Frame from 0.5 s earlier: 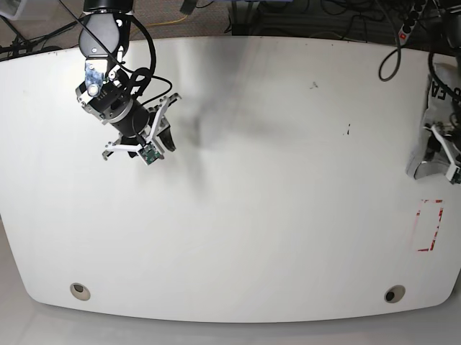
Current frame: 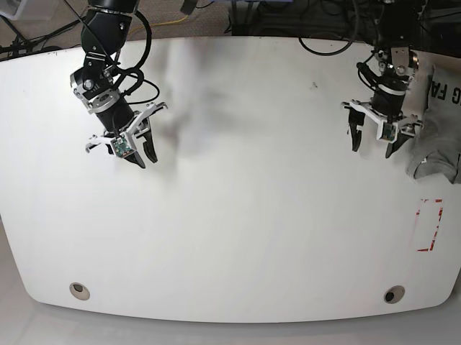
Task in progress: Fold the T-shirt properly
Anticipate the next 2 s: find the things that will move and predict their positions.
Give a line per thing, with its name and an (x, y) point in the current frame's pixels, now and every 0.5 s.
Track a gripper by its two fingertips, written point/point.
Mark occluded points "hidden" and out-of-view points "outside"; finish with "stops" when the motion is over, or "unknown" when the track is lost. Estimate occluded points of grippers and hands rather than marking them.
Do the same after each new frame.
robot's left gripper: (387, 162)/(360, 155) (363, 84)/(332, 80) (352, 5)/(323, 1) outside outside
robot's right gripper: (148, 160)/(138, 164) (124, 93)/(115, 95) (129, 18)/(121, 19) outside outside

